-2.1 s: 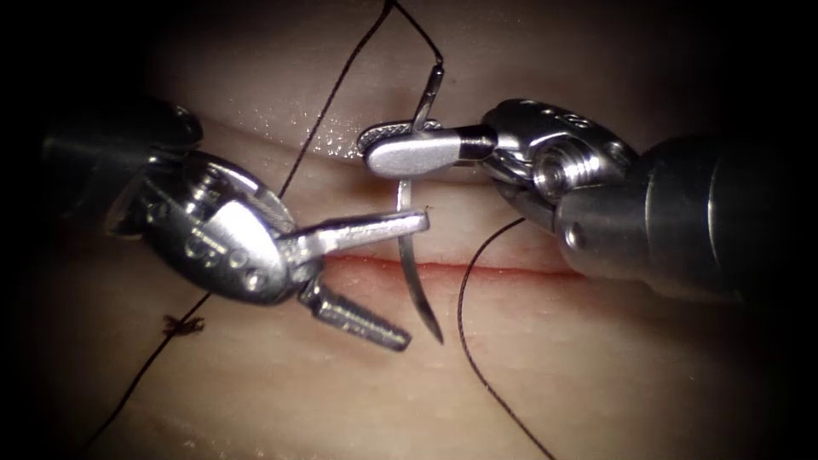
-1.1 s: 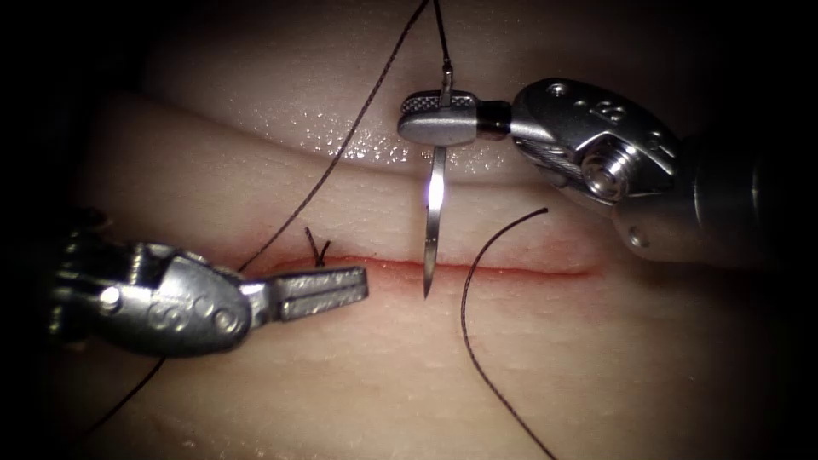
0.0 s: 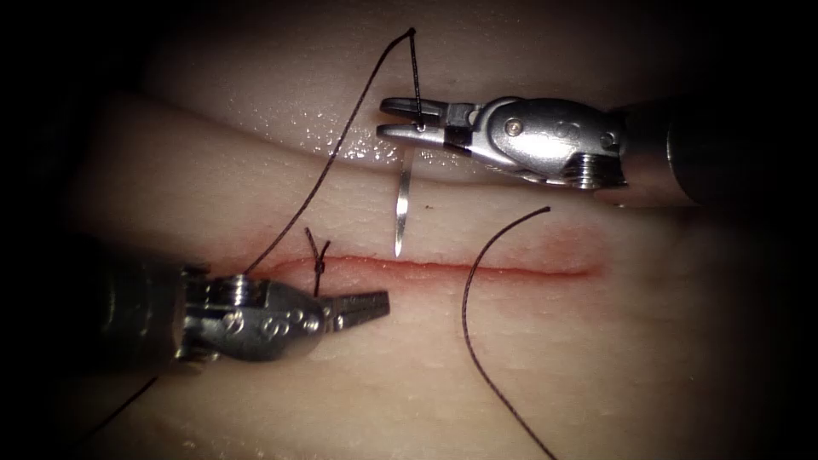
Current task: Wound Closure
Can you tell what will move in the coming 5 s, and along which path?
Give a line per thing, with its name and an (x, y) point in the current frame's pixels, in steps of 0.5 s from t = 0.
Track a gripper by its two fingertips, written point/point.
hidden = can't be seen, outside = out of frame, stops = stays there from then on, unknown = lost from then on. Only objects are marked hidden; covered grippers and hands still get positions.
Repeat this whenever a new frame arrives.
curved suture needle: (406, 185) (399, 179) (396, 182) (391, 203) (384, 240) (377, 266) (375, 281) (375, 292) (378, 296) stops
black suture thread: (320, 183) (316, 185) (314, 194) (319, 209) (331, 223) (330, 238) (327, 251) (329, 260) (332, 264) (333, 265) (334, 271)
left gripper: (387, 296)/(389, 309) (387, 290)/(389, 303) (387, 281)/(388, 293) (385, 267)/(386, 280) (378, 273)/(379, 285) (353, 314)/(356, 327) (360, 312)/(362, 326) (361, 308)/(362, 321) (359, 306)/(360, 319) stops
right gripper: (378, 132)/(381, 105) (373, 126)/(376, 99) (368, 131)/(372, 105) (361, 157)/(364, 132) (352, 213)/(355, 189) (346, 240)/(348, 218) (345, 258)/(346, 237) (344, 272)/(346, 252) (346, 280)/(349, 260) (348, 282)/(351, 260) (345, 290)/(348, 267)

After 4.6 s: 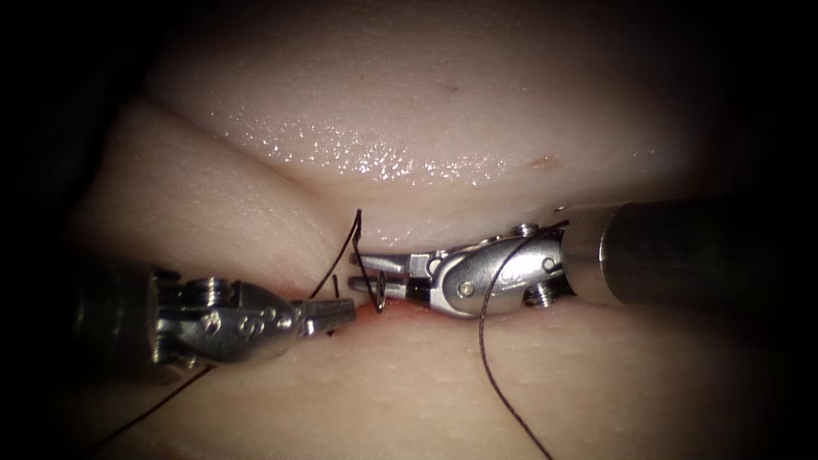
curved suture needle: (381, 293) (378, 300) (379, 305) (383, 309) (387, 312) (389, 286) (398, 267) (398, 253) (394, 242) (392, 236) (390, 234)
black suture thread: (334, 266) (335, 272) (337, 276) (341, 278) (344, 281) (340, 265) (343, 250) (337, 242) (334, 228) (336, 215) (340, 217)
left gripper: (353, 304)/(355, 317) (355, 301)/(356, 315) (355, 301)/(356, 315) (354, 303)/(355, 317) (353, 305)/(354, 319) (386, 321)/(388, 335) (402, 324)/(403, 338) (400, 344)/(401, 355) (396, 351)/(397, 361) (392, 352)/(393, 363) (389, 352)/(390, 363)
right gripper: (349, 282)/(351, 259) (344, 292)/(347, 269) (345, 298)/(347, 275) (348, 304)/(350, 281) (352, 309)/(353, 286) (355, 279)/(356, 254) (360, 252)/(361, 227) (359, 230)/(360, 204) (359, 206)/(364, 184) (360, 193)/(366, 175) (356, 195)/(360, 180)

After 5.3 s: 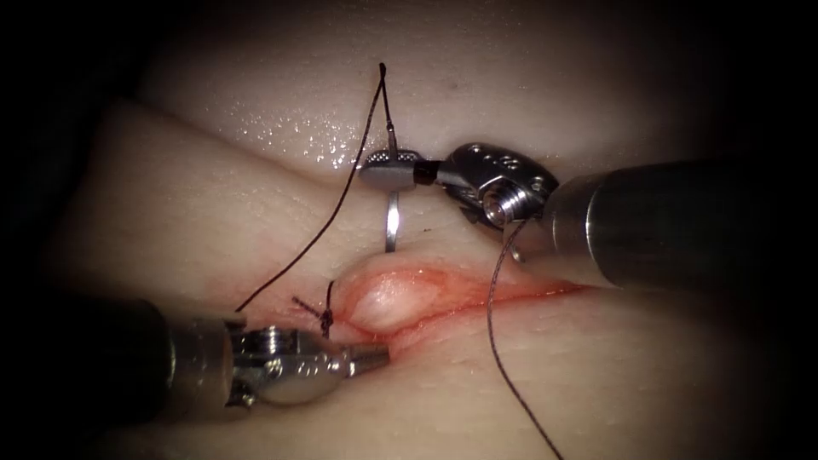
curved suture needle: (392, 217) (389, 225) (389, 223) (389, 225) (387, 243) (381, 272) (387, 286) (391, 253) (389, 253) (385, 253) (389, 272)
black suture thread: (339, 208) (340, 221) (347, 227) (351, 235) (350, 242) (347, 245) (337, 244) (340, 233) (343, 230) (354, 232) (364, 236)
left gripper: (389, 349)/(390, 360) (389, 351)/(390, 363) (390, 352)/(391, 364) (391, 353)/(392, 364) (387, 354)/(389, 365) (378, 358)/(380, 369) (371, 351)/(373, 370) (409, 302)/(414, 341) (413, 316)/(411, 360) (420, 309)/(419, 337) (420, 320)/(418, 342)
right gripper: (360, 176)/(364, 160) (355, 189)/(360, 175) (356, 195)/(360, 185) (356, 208)/(360, 200) (351, 234)/(355, 227) (342, 260)/(345, 252) (342, 245)/(345, 236) (371, 212)/(374, 204) (383, 214)/(386, 202) (380, 225)/(382, 209) (397, 223)/(397, 208)

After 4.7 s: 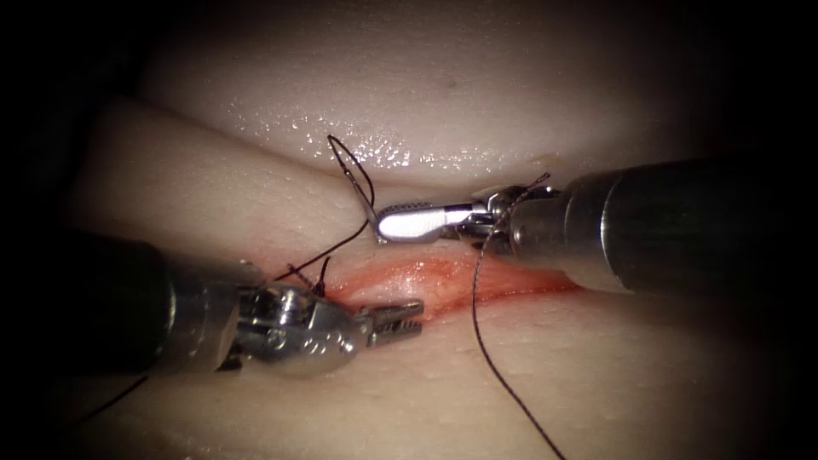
curved suture needle: (383, 253) (393, 285) (397, 296) (379, 222) (367, 166) (373, 183) (379, 201) (388, 214) (408, 221) (414, 250) (416, 246)
black suture thread: (358, 233) (369, 238) (374, 239) (360, 222) (349, 208) (351, 209) (353, 210) (356, 212) (365, 215) (367, 217) (369, 220)
left gripper: (423, 307)/(422, 328) (418, 329)/(415, 350) (413, 336)/(408, 358) (405, 282)/(403, 309) (400, 243)/(400, 273) (409, 261)/(409, 291) (418, 279)/(418, 308) (415, 288)/(419, 336) (376, 273)/(389, 372) (375, 306)/(374, 321) (391, 315)/(387, 329)
right gripper: (378, 229)/(381, 212) (409, 219)/(407, 205) (434, 203)/(430, 190) (439, 165)/(437, 145) (435, 139)/(436, 114) (402, 160)/(403, 140) (368, 182)/(371, 167) (346, 195)/(350, 183) (365, 188)/(370, 171) (377, 206)/(379, 184) (384, 194)/(385, 170)

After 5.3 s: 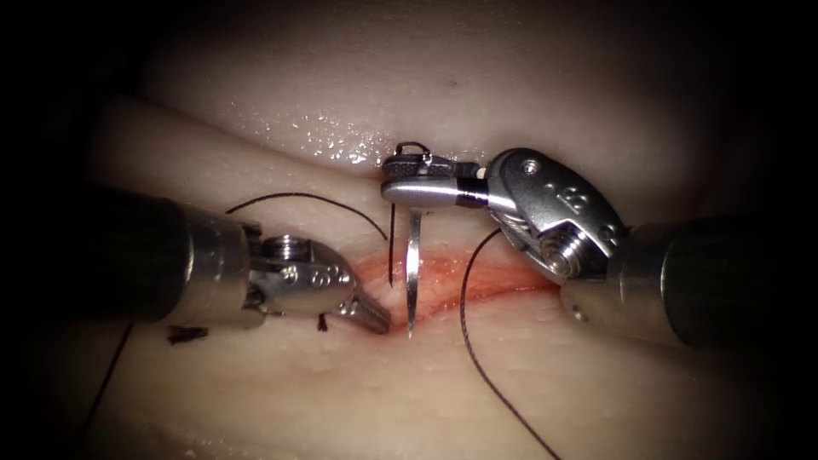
curved suture needle: (414, 243) (413, 243) (410, 254) (393, 261) (377, 268) (380, 274) (373, 266) (377, 263) (390, 260) (386, 250) (389, 249)
black suture thread: (369, 221) (367, 220) (359, 224) (359, 219) (358, 214) (360, 214) (353, 213) (355, 213) (363, 215) stops
left gripper: (390, 318)/(385, 331) (379, 309)/(373, 319) (369, 302)/(354, 321) (366, 285)/(353, 312) (362, 268)/(352, 303) (376, 315)/(372, 333) (373, 357)/(372, 372) (367, 368)/(365, 384) (375, 359)/(374, 375) (374, 342)/(373, 358) (385, 354)/(385, 369)
right gripper: (382, 190)/(385, 166) (384, 192)/(386, 165) (382, 204)/(386, 178) (367, 218)/(372, 191) (352, 231)/(358, 204) (354, 235)/(359, 209) (346, 226)/(350, 201) (350, 224)/(353, 199) (363, 218)/(366, 194) (357, 200)/(361, 180) (359, 198)/(362, 179)

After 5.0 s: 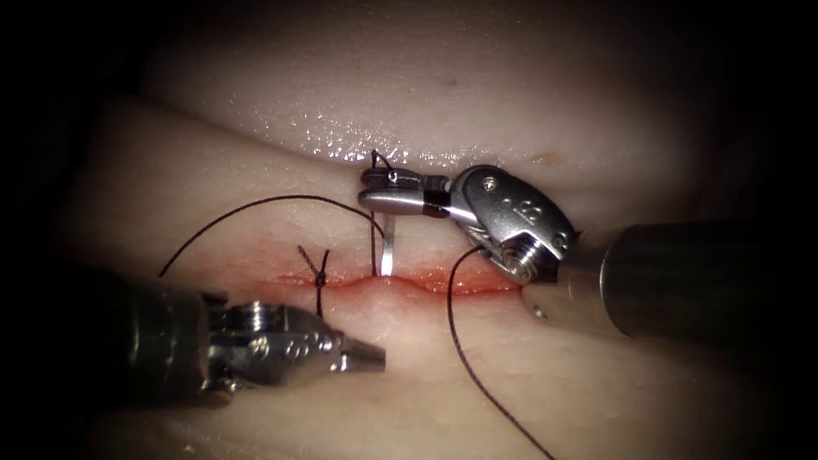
curved suture needle: (389, 249) (390, 248) (390, 252) (390, 257) (392, 258) (393, 254) (390, 256) (387, 267) (385, 281) (388, 292) (390, 299)
black suture thread: (364, 215) (364, 215) (364, 216) (364, 218) (364, 222) (364, 224) (361, 237) (359, 256) (359, 268) (363, 282) (366, 290)
left gripper: (385, 354)/(385, 369) (382, 357)/(382, 372) (382, 359)/(382, 374) (382, 363)/(382, 377) (381, 363)/(381, 378) (380, 367)/(380, 381) (381, 371)/(380, 386) (379, 379)/(378, 394) (375, 391)/(374, 401) (372, 396)/(369, 405) (369, 399)/(367, 408)
right gripper: (359, 198)/(362, 179) (358, 199)/(362, 180) (357, 204)/(359, 185) (355, 210)/(358, 192) (359, 215)/(363, 201) (361, 219)/(365, 208) (357, 229)/(361, 219) (353, 243)/(357, 234) (351, 260)/(354, 251) (353, 276)/(357, 267) (354, 285)/(358, 276)

